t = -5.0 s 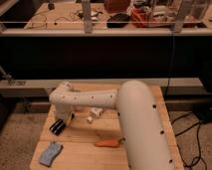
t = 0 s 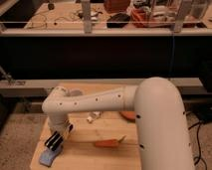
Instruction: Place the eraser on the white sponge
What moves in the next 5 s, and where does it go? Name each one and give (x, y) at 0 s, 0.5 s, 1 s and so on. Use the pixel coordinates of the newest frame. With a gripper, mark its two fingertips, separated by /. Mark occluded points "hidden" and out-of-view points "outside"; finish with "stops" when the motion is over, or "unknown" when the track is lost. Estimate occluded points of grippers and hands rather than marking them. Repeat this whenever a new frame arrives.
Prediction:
robot's right gripper: (62, 138)/(53, 135) (62, 138)/(53, 135) (60, 138)/(56, 136) stops

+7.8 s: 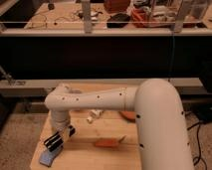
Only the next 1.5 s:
robot's right gripper: (59, 138)/(57, 137) (51, 144)/(49, 144) (50, 153)/(33, 156) (56, 151)/(27, 156)

